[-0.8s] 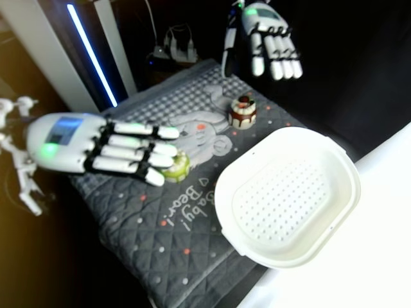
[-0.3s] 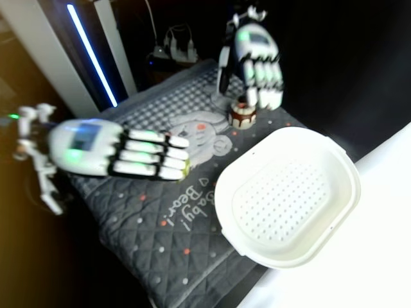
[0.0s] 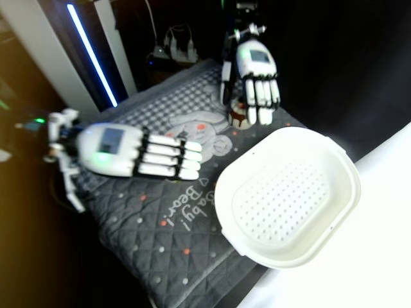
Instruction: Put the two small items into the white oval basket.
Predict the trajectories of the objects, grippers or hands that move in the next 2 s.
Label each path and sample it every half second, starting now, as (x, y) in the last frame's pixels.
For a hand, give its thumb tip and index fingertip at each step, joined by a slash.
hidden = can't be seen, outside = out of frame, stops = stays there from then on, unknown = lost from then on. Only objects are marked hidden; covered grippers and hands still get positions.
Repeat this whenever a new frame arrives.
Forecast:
chocolate toy cake: (242, 113) (239, 98) (272, 97) (291, 123) (296, 145)
left robot hand: (180, 140)/(201, 148) (167, 148)/(183, 157) (198, 158)/(214, 165) (239, 161)/(257, 162) (257, 160)/(291, 164)
right robot hand: (224, 105)/(252, 123) (226, 101)/(247, 109) (257, 110)/(279, 110) (273, 136)/(304, 138) (271, 148)/(330, 166)

